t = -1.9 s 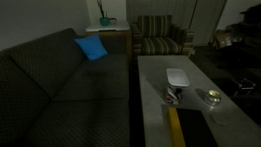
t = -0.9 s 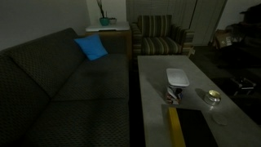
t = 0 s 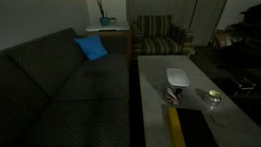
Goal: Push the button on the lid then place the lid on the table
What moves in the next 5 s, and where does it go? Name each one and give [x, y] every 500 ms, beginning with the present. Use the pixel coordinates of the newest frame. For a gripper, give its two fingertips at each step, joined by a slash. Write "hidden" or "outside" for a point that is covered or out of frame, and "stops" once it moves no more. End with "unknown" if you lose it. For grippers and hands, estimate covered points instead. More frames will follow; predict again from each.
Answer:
gripper: outside [247, 6]/[230, 7] [213, 30]/[199, 31] [205, 35]/[192, 36] [206, 41]/[191, 42] [202, 56]/[185, 58] [190, 62]/[178, 64] [186, 70]/[177, 72] [182, 71]/[178, 72] [180, 72]/[180, 72] [179, 70]/[179, 70]

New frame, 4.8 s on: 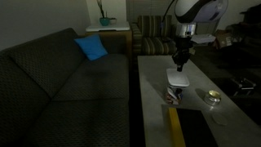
gripper: [180, 71]/[180, 71] [180, 70]/[179, 70] [181, 76]/[181, 76] [180, 78]/[179, 78] [179, 77]/[178, 77] [178, 77]/[178, 77] [178, 77]/[178, 77] [178, 77]/[178, 77] [178, 77]/[178, 77] [175, 73]/[175, 73] [176, 72]/[176, 72]

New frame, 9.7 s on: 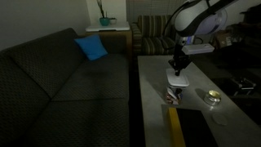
gripper: [177, 75]/[177, 75] [176, 69]/[175, 69] [176, 70]/[176, 70] [180, 71]/[173, 73] [182, 69]/[170, 71] [183, 71]/[170, 74] [182, 73]/[170, 76] [180, 74]/[171, 75] stops

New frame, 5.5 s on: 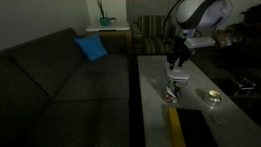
white plastic lid with button: [177, 71] [186, 76] [196, 80] [205, 84] [200, 89] [196, 91] [195, 92] [199, 97] [201, 100] stops
gripper: [179, 68]/[172, 69] [189, 67]/[182, 69] [200, 73]/[194, 75] [205, 80]/[199, 82] [201, 86]/[195, 88] [197, 87]/[191, 88] [196, 86]/[189, 87] [200, 92]/[193, 93] [204, 99]/[197, 100] [203, 99]/[196, 100] [202, 97]/[196, 99]

